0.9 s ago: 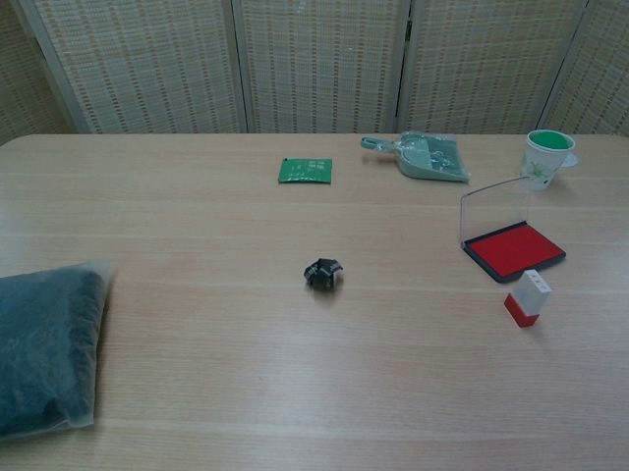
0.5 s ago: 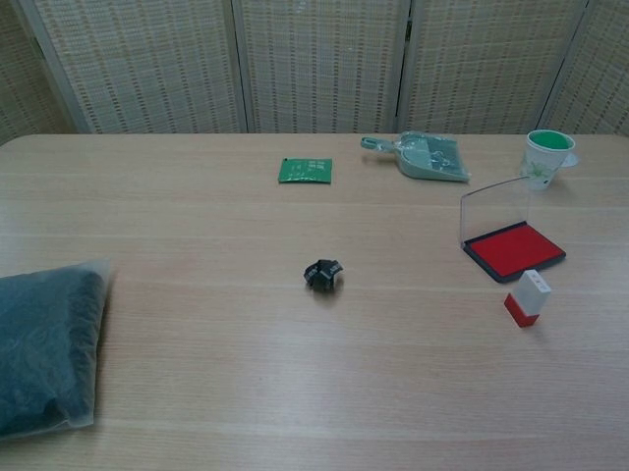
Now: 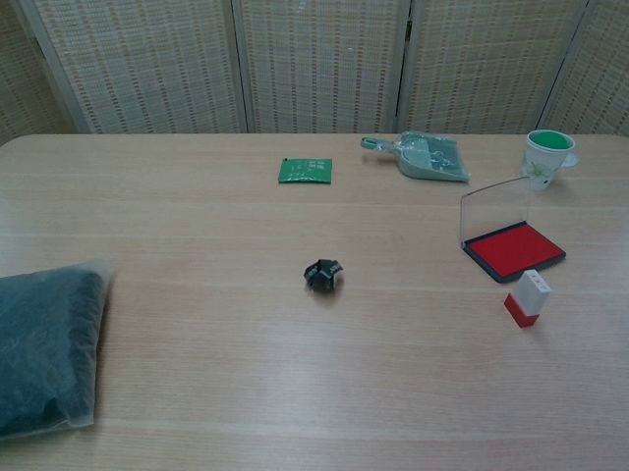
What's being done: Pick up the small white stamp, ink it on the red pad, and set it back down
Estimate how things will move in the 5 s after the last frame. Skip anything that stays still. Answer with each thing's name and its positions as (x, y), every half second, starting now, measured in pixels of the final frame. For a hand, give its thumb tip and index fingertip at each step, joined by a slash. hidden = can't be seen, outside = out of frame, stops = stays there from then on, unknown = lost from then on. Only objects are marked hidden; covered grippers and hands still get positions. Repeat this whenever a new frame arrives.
small white and red stamp: (528, 298) (528, 298) (528, 298) (528, 298) (528, 298) (525, 294) (520, 274) (521, 241) (532, 218) (540, 227) (537, 236)
right robot hand: outside (612, 287)/(561, 230) (576, 295)/(530, 240) (551, 300)/(515, 255) (543, 300)/(516, 267) (537, 298)/(519, 271) (530, 280)/(516, 255) (529, 245)/(517, 223) (539, 220)/(529, 201) (544, 229)/(535, 210) (541, 237)/(533, 219)

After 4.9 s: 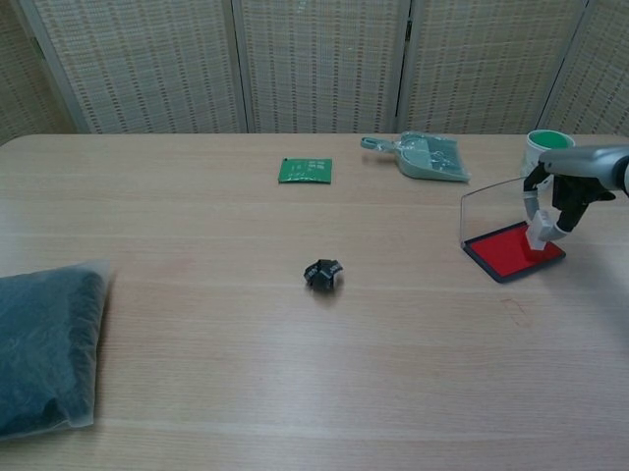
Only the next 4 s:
small white and red stamp: (538, 235) (537, 236) (528, 220) (523, 244) (526, 276) (530, 298) (530, 294) stops
right robot hand: (542, 236)/(534, 219) (539, 239)/(530, 222) (531, 224)/(522, 205) (529, 249)/(518, 228) (533, 282)/(519, 259) (538, 304)/(520, 281) (547, 305)/(514, 274) (560, 305)/(503, 246) (604, 254)/(554, 175)

